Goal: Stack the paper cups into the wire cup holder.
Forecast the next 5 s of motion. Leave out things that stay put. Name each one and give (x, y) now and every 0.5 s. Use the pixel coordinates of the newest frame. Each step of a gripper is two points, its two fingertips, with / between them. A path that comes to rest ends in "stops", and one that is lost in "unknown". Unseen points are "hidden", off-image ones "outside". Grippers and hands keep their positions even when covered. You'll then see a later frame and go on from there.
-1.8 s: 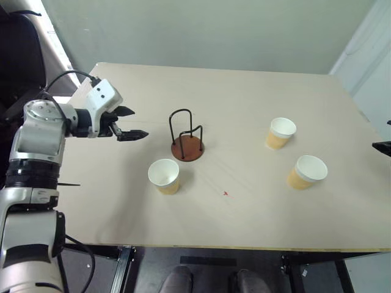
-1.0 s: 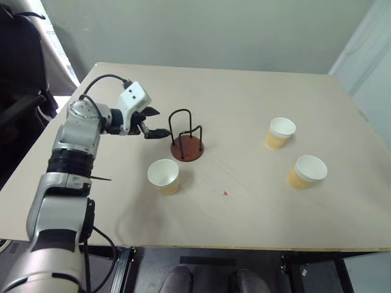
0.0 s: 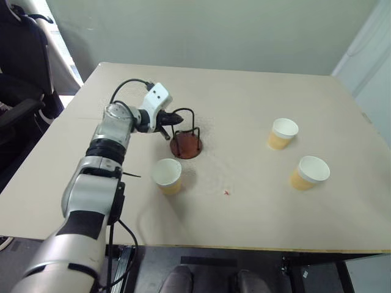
wire cup holder with wooden base: (186, 136) (203, 123) (217, 153) (230, 184) (229, 190) (227, 191) (225, 191) (223, 192) (221, 192) stops
yellow and white paper cup: (310, 173) (310, 173) (310, 173) (310, 173) (309, 173) (306, 172) (305, 171) (304, 171) (302, 169) (289, 159) (278, 151)
yellow and white paper cup: (284, 134) (284, 134) (284, 134) (284, 134) (282, 135) (279, 134) (278, 133) (276, 133) (275, 132) stops
yellow and white paper cup: (168, 176) (168, 176) (169, 176) (169, 176) (168, 177) (166, 178) (164, 178) (161, 179) (158, 179) stops
left gripper: (183, 118)/(183, 120) (199, 104)/(199, 106) (216, 131)/(217, 132) (233, 161)/(233, 163) (233, 167)/(235, 172) (226, 159)/(235, 182) (179, 144)/(185, 170) (145, 137)/(149, 166) (138, 143)/(142, 173) (132, 139)/(138, 169) (128, 136)/(134, 166)
right gripper: outside outside outside (390, 151)/(377, 174) (390, 151)/(373, 175) (380, 147)/(362, 170) (336, 154)/(326, 178) (305, 161)/(299, 185) (297, 169)/(290, 190) (293, 155)/(291, 166) (291, 146)/(293, 153)

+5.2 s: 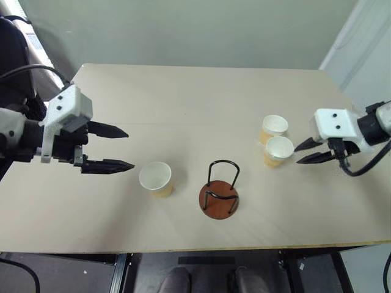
yellow and white paper cup: (278, 151) (279, 151) (279, 152) (288, 144) (235, 141) (227, 169) (215, 187) stops
yellow and white paper cup: (273, 131) (273, 131) (273, 131) (274, 131) (269, 131) (269, 131) (269, 131) (270, 131) (271, 131) (272, 126) (274, 104)
left gripper: (129, 136)/(135, 166) (132, 137)/(138, 166) (134, 142)/(140, 173) (131, 142)/(137, 173) (134, 142)/(140, 173) (134, 148)/(139, 179) (134, 148)/(139, 179) (133, 147)/(139, 178) (132, 147)/(139, 179) stops
right gripper: (294, 151)/(296, 162) (282, 145)/(287, 168) (274, 150)/(276, 168) (290, 146)/(289, 153) (250, 141)/(247, 153) (236, 170)/(235, 180) (232, 155)/(248, 187) (264, 113)/(265, 139) (264, 121)/(263, 144) (269, 124)/(265, 141) (281, 105)/(273, 118)

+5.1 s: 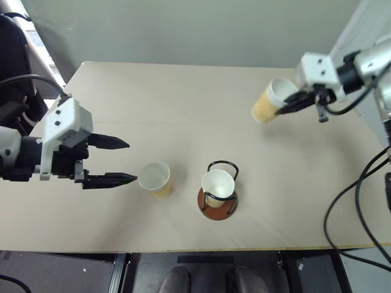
yellow and white paper cup: (217, 187) (214, 187) (214, 187) (217, 186) (219, 186) (218, 186) (219, 186) (223, 186) stops
yellow and white paper cup: (274, 100) (239, 132) (226, 168) (218, 182) (221, 182) (218, 182) (221, 182) (223, 182) stops
yellow and white paper cup: (155, 179) (152, 180) (152, 180) (153, 180) (154, 179) (153, 180) (160, 172) (192, 145) (221, 144) (221, 163) (223, 172)
left gripper: (129, 146)/(137, 178) (131, 148)/(139, 179) (131, 150)/(139, 181) (131, 150)/(139, 179) (139, 147)/(145, 173) (158, 154)/(161, 175) (167, 153)/(169, 161) (198, 120)/(201, 130) (231, 117)/(233, 128) (235, 144)/(235, 153) (241, 149)/(232, 165)
right gripper: (283, 101)/(275, 114) (253, 132)/(245, 148) (236, 167)/(237, 182) (237, 157)/(254, 182) (285, 110)/(303, 150) (282, 136)/(293, 178) (285, 143)/(288, 185) (300, 137)/(301, 179) (309, 135)/(306, 178) (310, 141)/(303, 183) (305, 144)/(297, 186)

